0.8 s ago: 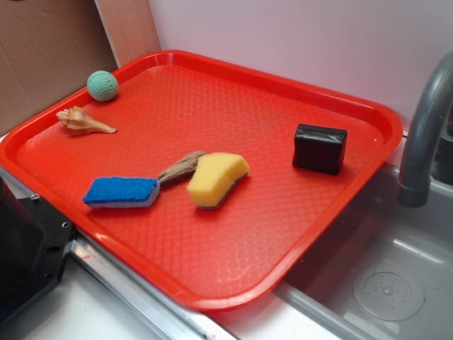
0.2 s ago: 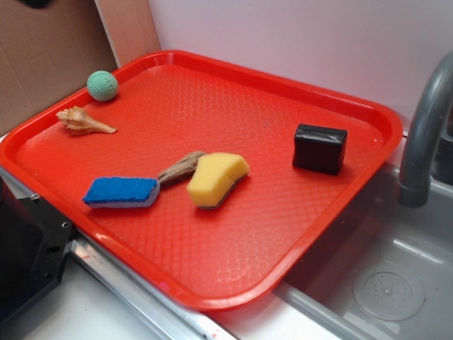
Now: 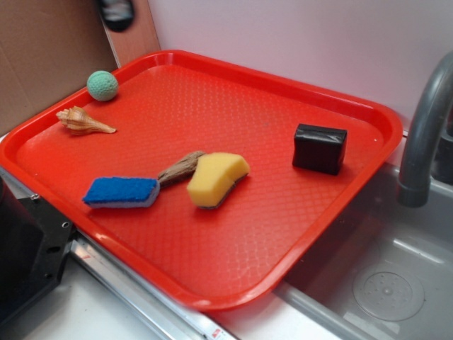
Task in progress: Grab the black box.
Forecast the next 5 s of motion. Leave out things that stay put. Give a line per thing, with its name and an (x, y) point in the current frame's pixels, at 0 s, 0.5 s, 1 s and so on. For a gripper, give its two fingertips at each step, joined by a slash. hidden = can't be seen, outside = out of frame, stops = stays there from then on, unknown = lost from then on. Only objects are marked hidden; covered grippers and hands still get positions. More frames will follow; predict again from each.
black box: (320, 149) (320, 149) (320, 149) (320, 149) (320, 148) (320, 137) (319, 137) (303, 130) (288, 122) (198, 91) (72, 48)
robot's right gripper: outside/(135, 22) (216, 37)/(221, 74) (218, 39)/(222, 75) (265, 93)/(265, 140) (321, 114)/(325, 164) (313, 104)/(315, 145) (317, 112)/(314, 150) (328, 121)/(317, 161) (310, 124)/(305, 148) (197, 85)/(206, 99) (73, 50)/(100, 56)

